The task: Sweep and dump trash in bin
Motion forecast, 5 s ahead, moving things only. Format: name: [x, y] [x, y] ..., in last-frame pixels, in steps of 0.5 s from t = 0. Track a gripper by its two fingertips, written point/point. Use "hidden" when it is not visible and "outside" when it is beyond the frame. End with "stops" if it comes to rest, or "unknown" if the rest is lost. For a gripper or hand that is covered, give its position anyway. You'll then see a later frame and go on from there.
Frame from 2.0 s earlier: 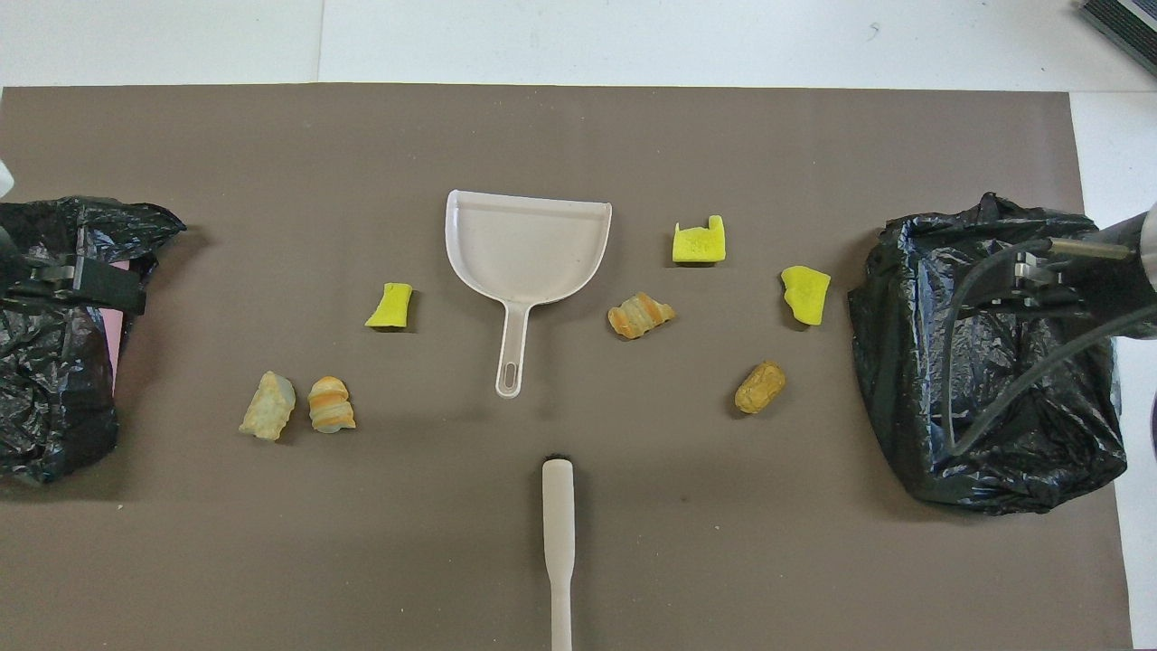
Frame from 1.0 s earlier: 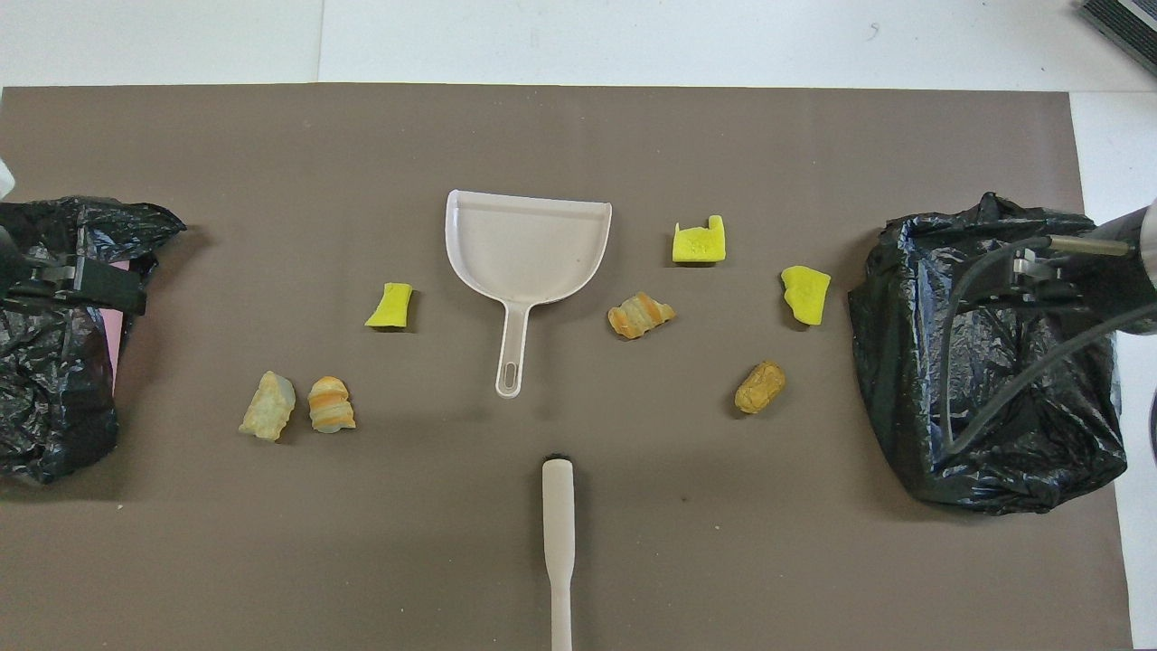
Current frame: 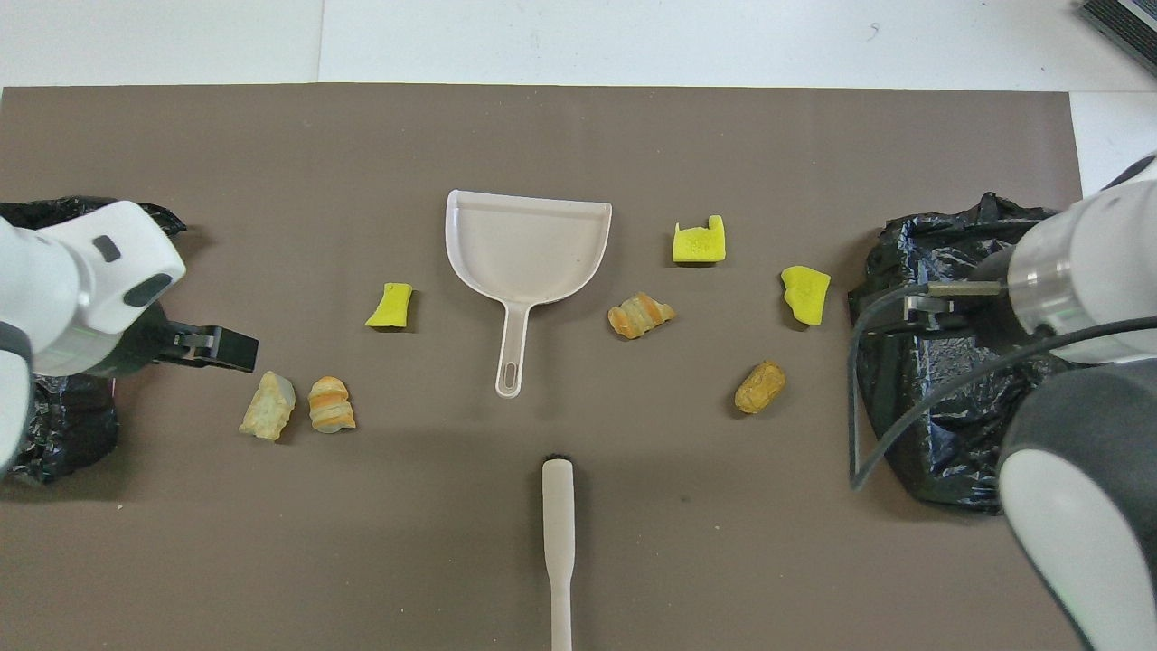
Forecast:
beige dustpan: [526, 260] [526, 260] [526, 260] [526, 260] [526, 260] [526, 260] [526, 260] [523, 262] [523, 264] [510, 245] [502, 239]
beige hand brush: [559, 550] [559, 550] [559, 550] [559, 550] [559, 550] [559, 550] [532, 542] [455, 510] [387, 487] [285, 466] [225, 485]
robot's left gripper: [248, 359]/[161, 352] [409, 416]/[332, 407] [523, 495]/[452, 488] [602, 595]/[532, 589] [594, 630]/[533, 624] [571, 622]/[552, 621] [551, 605]/[531, 605] [476, 571]/[457, 575] [402, 545]/[381, 547] [318, 519]/[296, 526] [257, 520]/[238, 535]
robot's right gripper: [974, 333]/[872, 327] [820, 332]/[726, 327] [674, 336]/[590, 330] [617, 335]/[540, 335] [568, 334]/[498, 337] [538, 345]/[481, 350] [536, 346]/[496, 348] [526, 349]/[503, 348] [526, 350]/[503, 349] [539, 335]/[515, 340] [585, 289]/[568, 307]

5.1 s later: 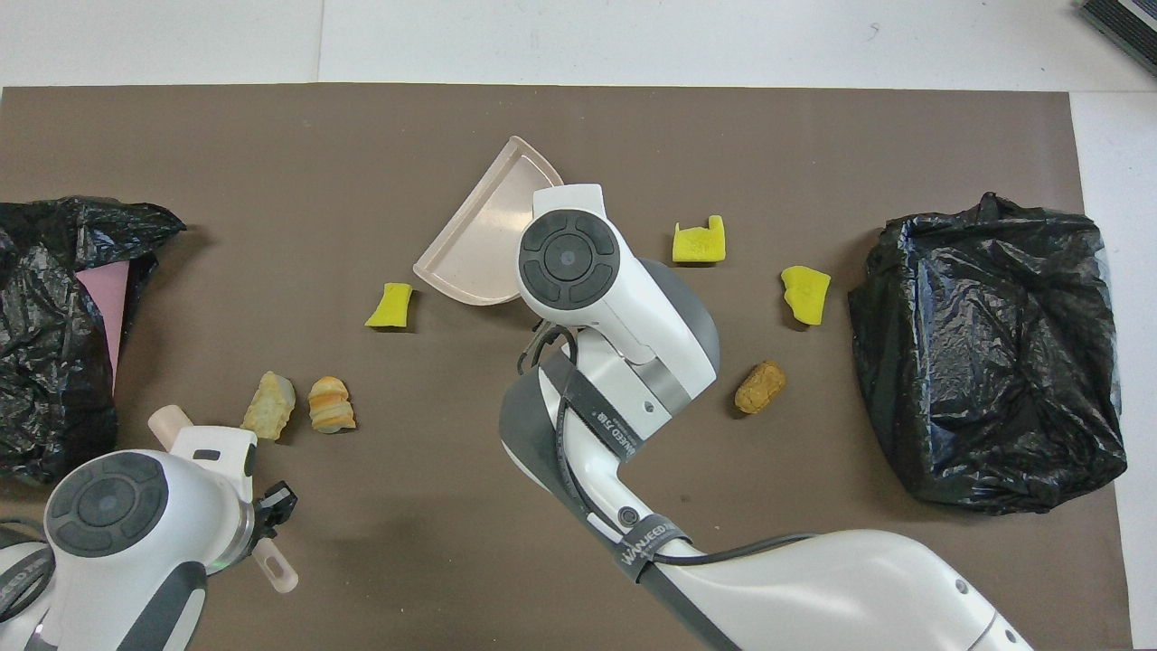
beige dustpan: [501, 239] [513, 269] [510, 296] [510, 306] [514, 305] [523, 303] [555, 292] [670, 273] [867, 274] [1040, 324] [1083, 360]
beige hand brush: [217, 488] [288, 478] [329, 432] [393, 397] [467, 368] [446, 341] [397, 356] [449, 437] [510, 508] [515, 528] [515, 530]
small yellow sponge piece: [389, 307] [389, 307] [405, 300] [441, 278] [478, 251] [483, 242] [516, 234] [619, 212] [803, 219] [979, 274] [1019, 316]
pale bread chunk: [268, 407] [289, 389] [342, 352] [423, 314] [509, 280] [518, 276] [554, 261] [665, 239] [845, 240] [1021, 291] [1061, 330]
striped croissant piece: [331, 405] [334, 403] [363, 387] [433, 359] [518, 329] [528, 324] [566, 308] [681, 291] [869, 291] [1051, 332] [1100, 365]
robot's left gripper: [265, 527]/[246, 541] [333, 515]/[317, 528] [371, 464]/[354, 475] [401, 441]/[383, 447] [494, 418]/[477, 422] [471, 389]/[454, 394] [417, 407]/[398, 412] [465, 489]/[446, 493] [540, 576]/[521, 580] [543, 551]/[488, 565] [465, 435]/[390, 458]
robot's right gripper: [589, 285]/[574, 304] [611, 280]/[605, 303] [608, 296]/[606, 319] [608, 300]/[606, 324] [610, 300]/[608, 324] [614, 298]/[612, 321] [652, 278]/[651, 302] [787, 249]/[788, 275] [1001, 230]/[1007, 258] outside outside

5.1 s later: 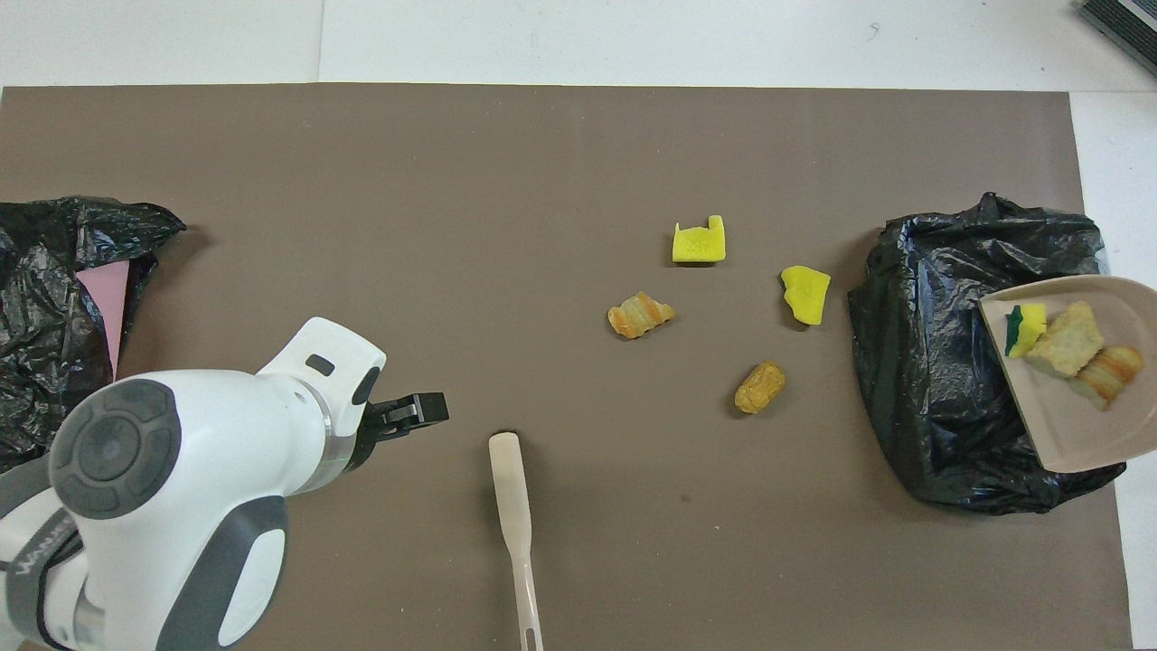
beige dustpan: [1090, 369] [1098, 375] [1127, 386] [1113, 366] [996, 292] [827, 216] [661, 180] [567, 200] [504, 231] [499, 237] [497, 239]
small yellow sponge piece: [1025, 327] [971, 340] [947, 347] [951, 342] hidden hidden [951, 342] stops
pale bread chunk: [1067, 340] [1021, 355] [985, 373] [983, 373] [983, 373] hidden [983, 373] stops
striped croissant piece: [1108, 374] [1063, 396] [1005, 438] [989, 447] [989, 447] hidden [989, 447] stops
robot's left gripper: [432, 411]/[356, 435] [366, 337]/[280, 359] [337, 314]/[247, 337] [330, 304]/[238, 327] [217, 291]/[122, 307] [114, 311]/[14, 317] [102, 326]/outside [97, 331]/outside [98, 335]/outside [137, 333]/[38, 315] [234, 303]/[145, 288]
robot's right gripper: outside outside outside outside outside [965, 245]/[948, 276] [732, 246]/[707, 263] [570, 277]/[545, 283] [516, 308]/[493, 309] [510, 316]/[485, 317] [546, 318]/[484, 319]

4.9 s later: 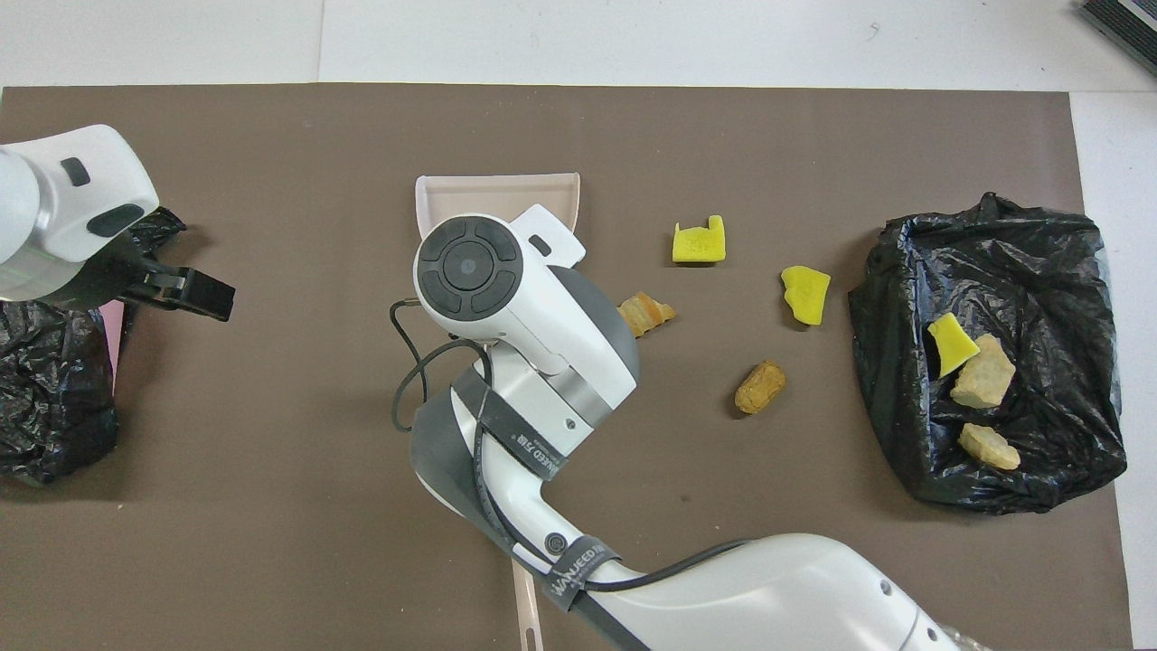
beige dustpan: [497, 239] [497, 239] [497, 239] [498, 238] [497, 236] [471, 226] [395, 207] [348, 221] [353, 251] [426, 295] [471, 329]
beige hand brush: [515, 530] hidden [515, 530] [515, 530] [515, 530] [514, 528] [531, 506] [670, 447] [798, 383] [851, 329] [830, 312]
robot's left gripper: [220, 309]/[130, 292] [339, 277]/[259, 270] [456, 274]/[384, 273] [528, 300]/[461, 299] [511, 311]/[488, 311] [479, 303]/[456, 302] [364, 296]/[338, 290] [274, 306]/[253, 292] [252, 312]/[239, 291] [328, 330]/[322, 308] [382, 366]/[377, 344]
robot's right gripper: [537, 311]/[482, 311] [568, 431]/[488, 437] [569, 548]/[495, 558] [557, 606]/[488, 621] [552, 607]/[501, 617] [538, 607]/[516, 612] [546, 586]/[526, 588] [679, 538]/[657, 537] [811, 456]/[789, 454] [877, 398]/[856, 399] [856, 381]/[836, 382]

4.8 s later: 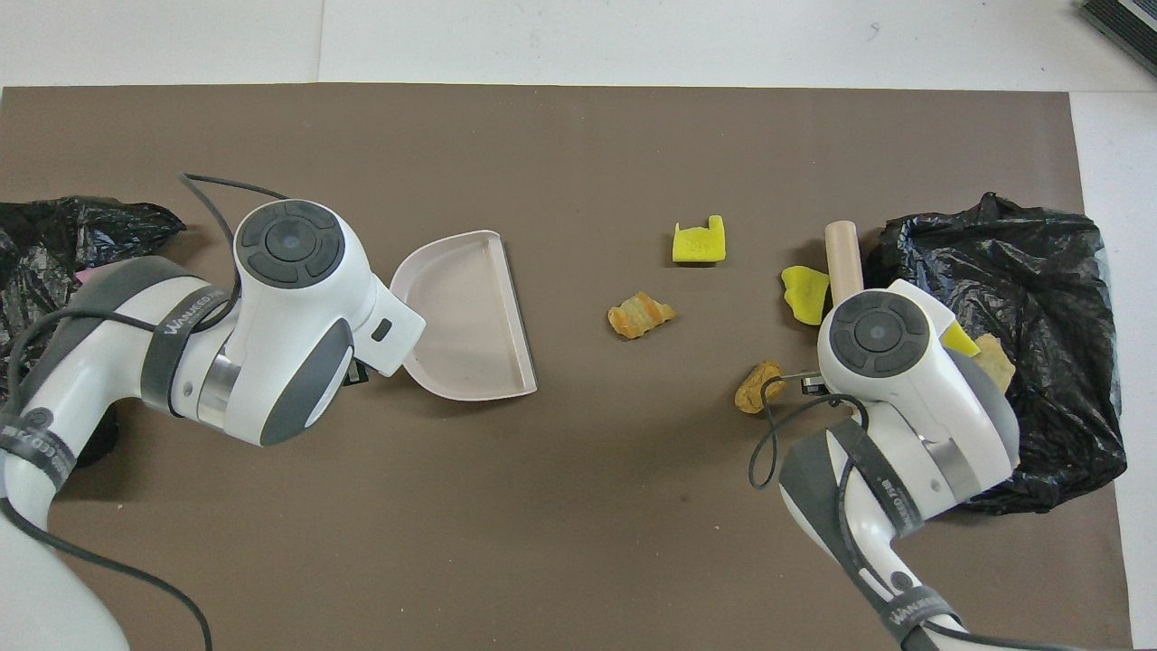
beige dustpan: [456, 320] [491, 341] [520, 352] [521, 353] [521, 351] [521, 351] [523, 352] [529, 356] [533, 361] [541, 366] [563, 386]
beige hand brush: [851, 320] [802, 302] [723, 298] [633, 369] [605, 393] [636, 334] [653, 319] [626, 353] [622, 356] [742, 386] [818, 400]
striped croissant piece: [640, 316] [640, 316] [640, 316] [565, 353] [525, 380] [521, 382] [523, 383] [529, 387] [533, 392] [538, 397] [556, 412]
notched yellow sponge piece: [698, 242] [698, 242] [663, 228] [618, 266] [594, 300] [578, 307] [576, 312] [570, 326] [550, 339] [552, 343] [573, 361]
yellow sponge wedge: [804, 293] [762, 277] [685, 277] [597, 339] [562, 376] [560, 382] [563, 384] [571, 390] [575, 397] [578, 403] [597, 422]
robot's left gripper: [358, 349]/[353, 326] [398, 376]/[393, 354] [429, 392]/[422, 370] [434, 399]/[426, 378] [436, 400]/[427, 379] [436, 399]/[428, 378] [437, 400]/[429, 379] [443, 400]/[437, 379] [447, 404]/[441, 382] [451, 405]/[445, 383] [474, 420]/[469, 398]
robot's right gripper: [871, 385]/[850, 386] [820, 363]/[800, 364] [745, 357]/[727, 360] [674, 423]/[656, 429] [646, 465]/[627, 472] [679, 387]/[659, 393] [683, 378]/[666, 386] [666, 412]/[648, 419] [653, 423]/[635, 431] [790, 452]/[769, 456] [843, 473]/[821, 474]

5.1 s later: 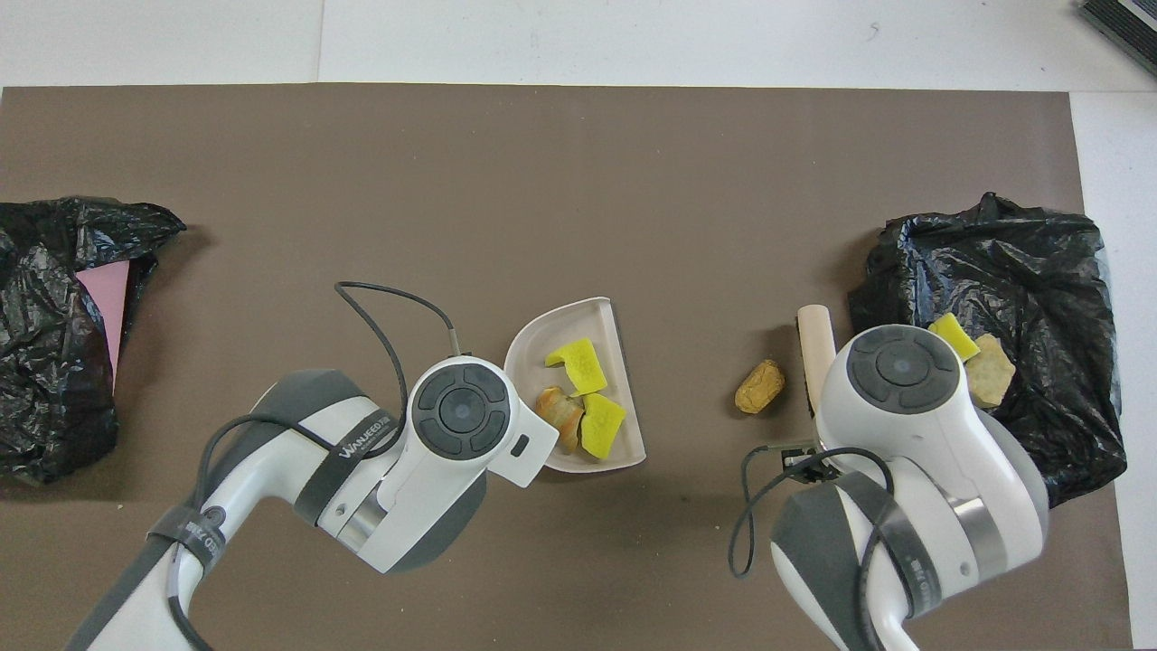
beige dustpan: [566, 389] [570, 401] [572, 413] [570, 400] [535, 364] [473, 323] [386, 284] [250, 279] [110, 306] [25, 339] [5, 331]
beige hand brush: [828, 401] [766, 433] [676, 448] [632, 430] [613, 434] [591, 506] [564, 544] [543, 553] stops
striped croissant piece: [559, 414] [564, 427] [567, 437] [557, 433] [524, 402] [456, 364] [368, 330] [232, 325] [119, 336] hidden hidden
notched yellow sponge piece: [577, 363] [578, 376] [575, 387] [549, 373] [521, 346] [455, 305] [369, 266] [238, 259] [128, 271] hidden hidden
yellow sponge wedge: [600, 425] [605, 436] [606, 448] [595, 443] [564, 409] [499, 372] [413, 338] [275, 336] [125, 360] [14, 382] hidden
golden nugget: [759, 387] [716, 399] [633, 400] [588, 385] [566, 352] [502, 315] [417, 278] [283, 273] [135, 298] [22, 332] hidden
robot's left gripper: [475, 422]/[471, 399] [480, 442]/[474, 419] [484, 461]/[477, 439] [486, 442]/[480, 420] [447, 403]/[441, 382] [373, 362]/[368, 340] [287, 320]/[282, 296] [130, 311]/[128, 285] outside outside outside
robot's right gripper: [850, 478]/[828, 478] [809, 518]/[789, 518] [693, 535]/[674, 537] [652, 517]/[632, 519] [632, 522]/[610, 524] [624, 605]/[602, 606] [580, 643]/[559, 644] [552, 649]/outside [560, 641]/[531, 643] [602, 574]/[545, 568] [759, 443]/[676, 431]

